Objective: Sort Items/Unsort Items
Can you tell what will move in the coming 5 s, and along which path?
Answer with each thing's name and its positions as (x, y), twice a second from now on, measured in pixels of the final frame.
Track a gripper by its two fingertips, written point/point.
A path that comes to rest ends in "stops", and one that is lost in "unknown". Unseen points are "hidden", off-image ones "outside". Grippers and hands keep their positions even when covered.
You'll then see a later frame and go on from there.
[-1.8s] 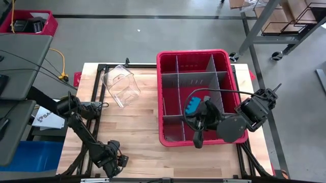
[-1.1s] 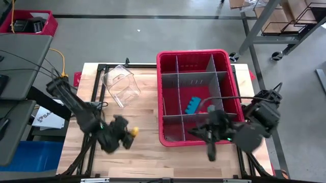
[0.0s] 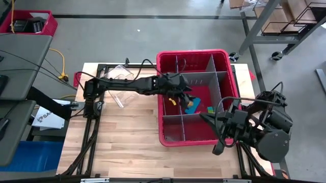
clear plastic container: (121, 86) (121, 86) (121, 86) (121, 86) (117, 82) (121, 79) (122, 79) (124, 84) (121, 93) stops
yellow toy brick: (190, 104) (181, 103) (181, 103) (181, 103) (181, 103) (181, 103) hidden (181, 103) stops
robot's left gripper: (193, 90)/(196, 97) (165, 82)/(167, 92) (125, 91)/(125, 91) (123, 85)/(123, 85) (110, 62)/(110, 62) (120, 73)/(120, 73) (126, 76)/(126, 76) (124, 89)/(124, 89) (111, 95)/(111, 95) (125, 88)/(125, 88) (146, 72)/(147, 77)
robot's right gripper: (201, 114)/(201, 114) (197, 107)/(197, 107) (176, 93)/(176, 93) (175, 93)/(175, 93) (174, 94)/(174, 94) (174, 95)/(174, 95) (170, 101)/(170, 101) (171, 107)/(171, 107) (171, 105)/(172, 105) (171, 106)/(171, 105) (178, 105)/(179, 103)

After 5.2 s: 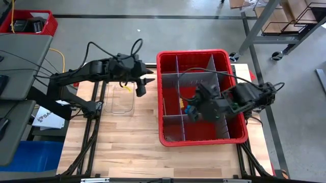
large red plastic bin: (199, 98) (199, 98) (192, 99) (185, 101) (179, 102) stops
yellow toy brick: (181, 103) (181, 103) (176, 103) (170, 103) (166, 103) stops
blue toy brick: (193, 105) (193, 105) (187, 106) (182, 107) (178, 107) (177, 108) (177, 108) (177, 108) hidden (176, 110) (176, 110)
red toy brick: hidden (200, 113) (194, 114) (188, 116) (183, 117) hidden hidden hidden hidden (179, 121) (179, 121)
green and lime toy brick: hidden (210, 110) (204, 112) (198, 115) (194, 116) hidden hidden hidden hidden (191, 122) (191, 122)
short gray slotted divider: (199, 120) (199, 120) (191, 121) (183, 122) (177, 122) (177, 122) (177, 122) (176, 121) (175, 119) (181, 91) (195, 64)
short gray slotted divider: (194, 80) (194, 80) (190, 81) (186, 81) (183, 82) (183, 82) (183, 82) (183, 82) (184, 84) stops
long gray slotted divider: (217, 98) (217, 98) (211, 100) (205, 102) (201, 104) (201, 104) (201, 104) (200, 105) (199, 109) stops
long gray slotted divider: (180, 98) (180, 98) (174, 98) (167, 98) (162, 98) stops
thin wooden pencil: (165, 110) (165, 110) (159, 108) (154, 107) (149, 106) (149, 106) (149, 106) (149, 105) stops
robot's left gripper: (153, 72)/(154, 79) (162, 89)/(162, 89) (149, 96)/(149, 96) (127, 98)/(127, 98) (127, 96)/(127, 96) (131, 100)/(131, 100) (132, 102)/(132, 102) (132, 101)/(132, 101) (131, 98)/(131, 98) (134, 96)/(134, 96) (149, 99)/(149, 99)
robot's right gripper: (188, 102)/(189, 101) (195, 96)/(195, 96) (182, 103)/(182, 103) (165, 105)/(165, 105) (168, 104)/(168, 104) (181, 127)/(181, 122) (178, 123)/(180, 114) (179, 125)/(181, 121) (178, 120)/(178, 120) (185, 99)/(185, 99) (202, 78)/(202, 78)

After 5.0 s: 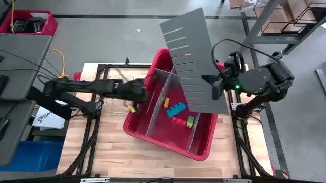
large red plastic bin: (178, 104) (165, 107) (155, 109) (155, 109) (156, 109) (159, 110) (164, 111) (167, 109) (170, 109) stops
clear plastic container: (120, 95) (117, 86) (115, 80) stops
yellow toy brick: (167, 103) (156, 103) (148, 104) (148, 104) (149, 104) (152, 105) (156, 106) (159, 105) stops
blue toy brick: (176, 110) (165, 112) (155, 114) (155, 114) (156, 114) (159, 114) (163, 115) (167, 114) (169, 113) stops
red toy brick: (179, 121) (165, 124) (153, 126) (153, 126) (154, 126) (157, 126) (162, 127) (167, 126) (170, 126) (171, 126) (173, 125)
green and lime toy brick: (191, 122) (176, 126) (164, 129) (164, 129) (165, 129) (169, 129) (174, 130) (179, 128) (182, 127) (183, 126) (185, 124)
short gray slotted divider: (195, 64) (201, 55) (208, 48) (219, 56) (226, 93) (220, 108) (216, 111) stops
short gray slotted divider: (185, 84) (177, 88) (171, 91) (171, 91) (171, 91) (174, 91) (178, 92) (180, 90) (181, 88) (181, 88) (178, 88)
long gray slotted divider: (199, 109) (185, 115) (174, 119) (174, 119) (174, 119) (178, 120) (183, 120) (188, 118) (191, 116) (192, 116) (193, 113)
long gray slotted divider: (161, 97) (151, 98) (142, 99) (142, 99) (143, 99) (146, 99) (150, 100) (153, 100) (155, 100) stops
thin wooden pencil: (150, 103) hidden hidden hidden hidden hidden hidden hidden (144, 103) (144, 104) (143, 108)
robot's left gripper: (149, 99)/(149, 99) (135, 103)/(135, 103) (136, 106)/(136, 106) (138, 106)/(138, 106) (140, 105)/(140, 105) (141, 103)/(141, 103) (150, 104)/(150, 104) (161, 101)/(161, 101) (146, 72)/(146, 72) (117, 85)/(117, 85) (124, 104)/(124, 104)
robot's right gripper: (202, 78)/(202, 78) (208, 77)/(208, 77) (210, 55)/(210, 55) (217, 59)/(217, 59) (226, 92)/(226, 92) (221, 111)/(221, 111) (219, 115)/(225, 115) (221, 109)/(228, 108) (218, 101)/(225, 100) (218, 103)/(218, 103) (217, 94)/(217, 94)

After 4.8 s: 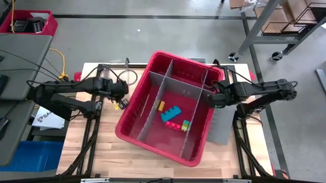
large red plastic bin: (171, 108) (168, 108) (167, 107) (167, 107) (167, 107) (165, 112) (167, 109) stops
yellow toy brick: (161, 106) (157, 109) (155, 110) (155, 110) (155, 110) (153, 113) (155, 111) stops
blue toy brick: (171, 114) (168, 115) (166, 115) (166, 115) (166, 115) (165, 119) (167, 116) stops
short gray slotted divider: (181, 88) (173, 87) (168, 87) (168, 87) (168, 87) (167, 88) (176, 67) (203, 61) (208, 73) (231, 74) (224, 89)
long gray slotted divider: (194, 114) (191, 110) (190, 108) (190, 108) (190, 108) (188, 113) (190, 110) stops
long gray slotted divider: (156, 101) (153, 104) (150, 107) (150, 107) (150, 107) (148, 110) (149, 108) stops
thin wooden pencil: (145, 106) (141, 112) (139, 116) (139, 116) (139, 116) (138, 119) (140, 116) stops
robot's left gripper: (122, 95)/(122, 95) (123, 111)/(123, 111) (123, 112)/(123, 112) (123, 112)/(123, 112) (124, 110)/(124, 110) (124, 107)/(124, 107) stops
robot's right gripper: (218, 98)/(218, 98) (211, 90)/(211, 90) (185, 74)/(185, 73) (169, 85)/(171, 78) (168, 89)/(169, 82) (169, 87)/(169, 87) (175, 70)/(175, 70) (207, 62)/(207, 62) (211, 72)/(211, 72) (233, 72)/(233, 72) (226, 96)/(226, 96)

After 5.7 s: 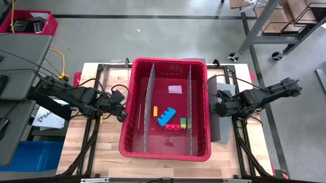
long gray slotted divider: (190, 110) (190, 110) (190, 110) (190, 110) (192, 109) (192, 109) (191, 108) (199, 75) (211, 82) (225, 99) (222, 107)
black pen: (148, 89) (148, 89) (148, 89) (148, 89) (148, 89) (149, 89) (148, 89) (143, 91) stops
robot's left gripper: (125, 108)/(125, 108) (121, 107)/(121, 107) (112, 99)/(112, 99) (121, 116)/(121, 116) (120, 116)/(120, 116) (121, 116)/(121, 116) (122, 114)/(122, 114) (121, 118)/(121, 118) (118, 123)/(118, 123) stops
robot's right gripper: (213, 109)/(215, 109) (218, 94)/(223, 94) (183, 94)/(188, 92) (185, 93)/(192, 91) (191, 99)/(197, 97) (188, 106)/(194, 104) (187, 99)/(187, 99) (192, 76)/(192, 76) (228, 50)/(228, 50) (225, 84)/(225, 84) (218, 99)/(218, 99)

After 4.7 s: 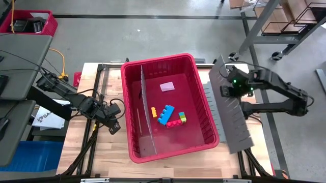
large red plastic bin: (167, 108) (167, 108) (167, 108) (167, 107) (170, 105) (172, 103) (174, 102) stops
yellow toy brick: (154, 112) (154, 112) (154, 112) (154, 111) (157, 109) (160, 107) (162, 105) stops
blue toy brick: (166, 115) (166, 115) (166, 115) (166, 115) (168, 113) (170, 112) stops
long gray slotted divider: (231, 106) (218, 108) (218, 112) (218, 115) stops
long gray slotted divider: (147, 110) (147, 110) (147, 110) (147, 109) (149, 107) (152, 104) (155, 102) (157, 101) (158, 101) (161, 93) (173, 72)
thin wooden pencil: (139, 121) (139, 121) (139, 121) (139, 121) (142, 117) (145, 114) (147, 111) stops
black pen: (142, 91) (142, 91) (142, 91) (142, 91) hidden hidden hidden hidden (152, 82) stops
robot's left gripper: (118, 123)/(118, 123) (118, 123)/(118, 123) (118, 123)/(118, 123) (121, 116)/(121, 116) (131, 110)/(131, 110) (138, 113)/(138, 113) (138, 114)/(138, 114) stops
robot's right gripper: (226, 95)/(226, 95) (211, 101)/(211, 101) (219, 100)/(224, 99) (197, 77)/(199, 75) (159, 90)/(162, 87) (158, 90)/(162, 88) (149, 96)/(154, 95) (152, 102)/(157, 101) (158, 105)/(159, 105) (157, 99)/(157, 99) (185, 80)/(185, 80)

